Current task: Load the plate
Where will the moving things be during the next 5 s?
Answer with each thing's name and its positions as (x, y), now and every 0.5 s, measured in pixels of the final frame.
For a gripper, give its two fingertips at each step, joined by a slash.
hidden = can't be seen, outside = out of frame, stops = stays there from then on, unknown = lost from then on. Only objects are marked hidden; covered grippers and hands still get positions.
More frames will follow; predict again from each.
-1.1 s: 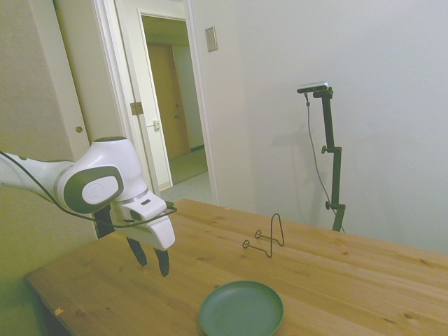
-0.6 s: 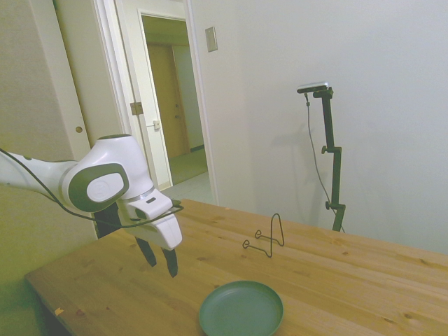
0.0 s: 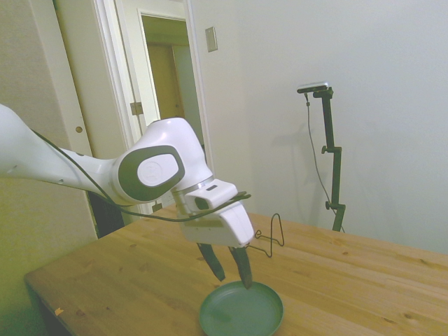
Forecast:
green plate: (241, 311) (241, 311) (241, 311) (241, 311) (241, 311) (238, 311) (234, 310) (231, 308) (226, 301) (215, 275) (221, 242)
gripper: (246, 282)/(222, 276) (290, 321)/(259, 304) (272, 327)/(245, 302) outside/(246, 311) outside/(246, 313) outside/(250, 317) (264, 331)/(255, 322) (261, 327)/(260, 327) (256, 312)/(256, 312) (236, 273)/(236, 273) (239, 233)/(239, 233)

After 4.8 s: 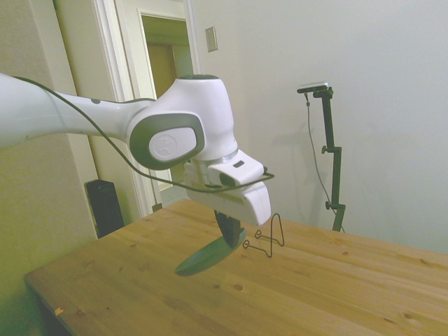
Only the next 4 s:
green plate: (211, 253) (237, 226) (244, 209) (250, 201) (255, 203) (259, 211) (262, 218) stops
gripper: (232, 251)/(232, 251) (255, 216)/(255, 216) (258, 193)/(258, 193) (258, 181)/(258, 181) (270, 181)/(270, 181) (275, 190)/(275, 190) (275, 197)/(275, 197) (275, 197)/(275, 197) (271, 198)/(271, 198)

